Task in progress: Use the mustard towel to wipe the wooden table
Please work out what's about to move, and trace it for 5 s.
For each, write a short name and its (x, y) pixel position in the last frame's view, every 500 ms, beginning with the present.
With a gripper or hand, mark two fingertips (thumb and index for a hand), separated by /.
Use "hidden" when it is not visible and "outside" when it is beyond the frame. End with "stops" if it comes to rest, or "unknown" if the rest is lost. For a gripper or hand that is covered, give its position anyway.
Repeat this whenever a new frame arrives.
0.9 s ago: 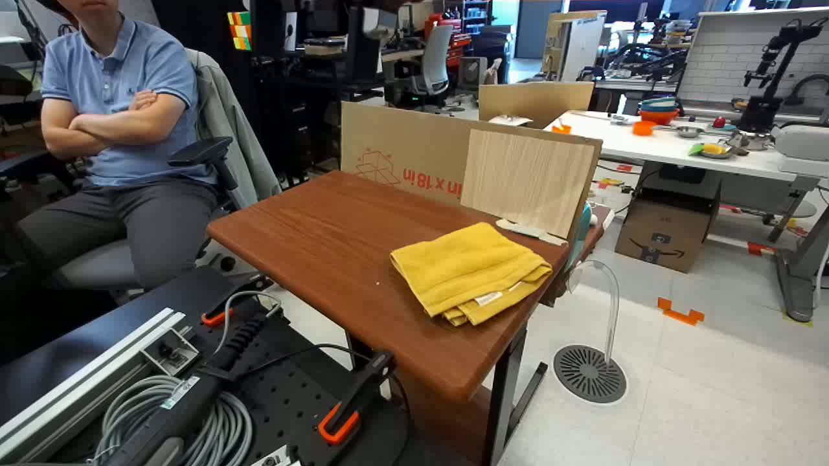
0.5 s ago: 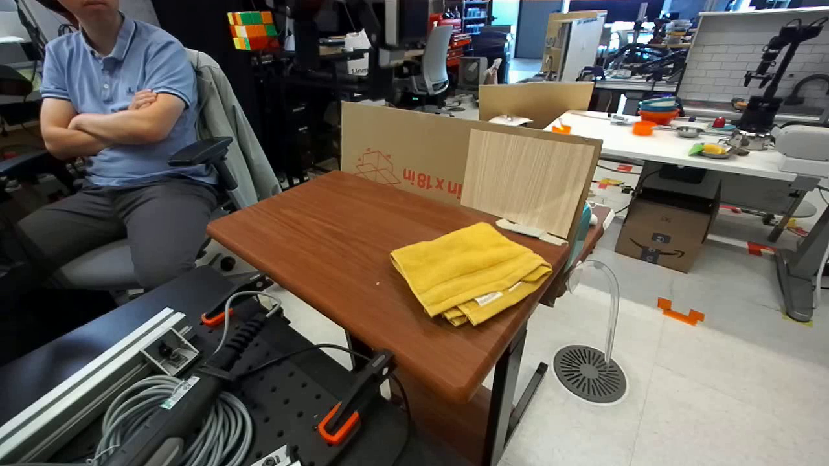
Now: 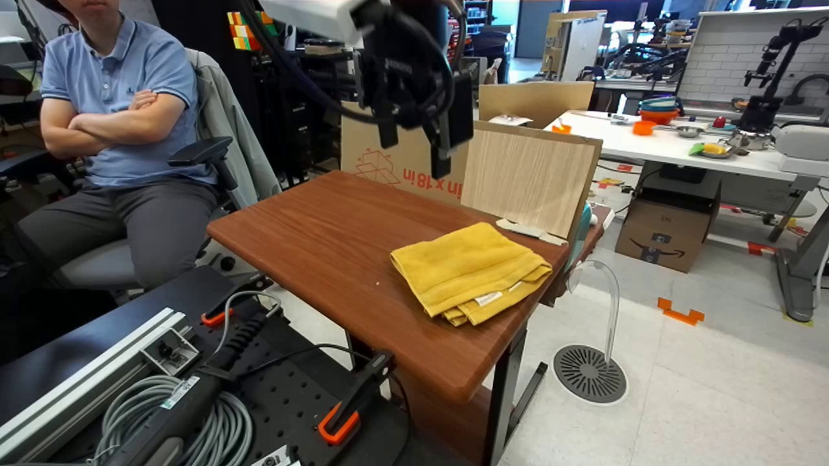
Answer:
mustard yellow towel: (470, 271) (470, 271) (470, 272) (470, 274) (464, 274) (413, 261) (337, 259) (301, 250) (299, 235) (314, 233) (335, 221)
gripper: (440, 177)/(393, 150) (456, 236)/(415, 204) (450, 230)/(416, 196) (464, 263)/(439, 228) (467, 307)/(444, 271) (423, 284)/(393, 260) (354, 277)/(315, 265) (315, 255)/(272, 250) (304, 238)/(261, 233) (333, 233)/(292, 224) (358, 229)/(320, 219)

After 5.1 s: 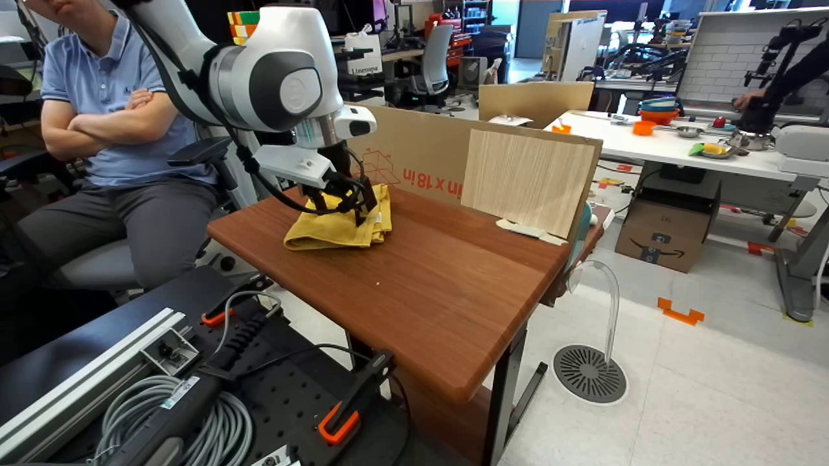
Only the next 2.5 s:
mustard yellow towel: (341, 217) (385, 232) (428, 274) (375, 267) (346, 247) (318, 227)
human hand on the right: (741, 105)/(732, 104) (736, 102)/(725, 99) (736, 100)/(727, 98) (740, 105)/(731, 103) (759, 104)/(750, 102) (779, 103)/(769, 100)
gripper: (360, 224)/(325, 214) (393, 238)/(360, 225) (455, 297)/(417, 274) (394, 281)/(352, 271) (324, 242)/(284, 240) (328, 215)/(290, 213)

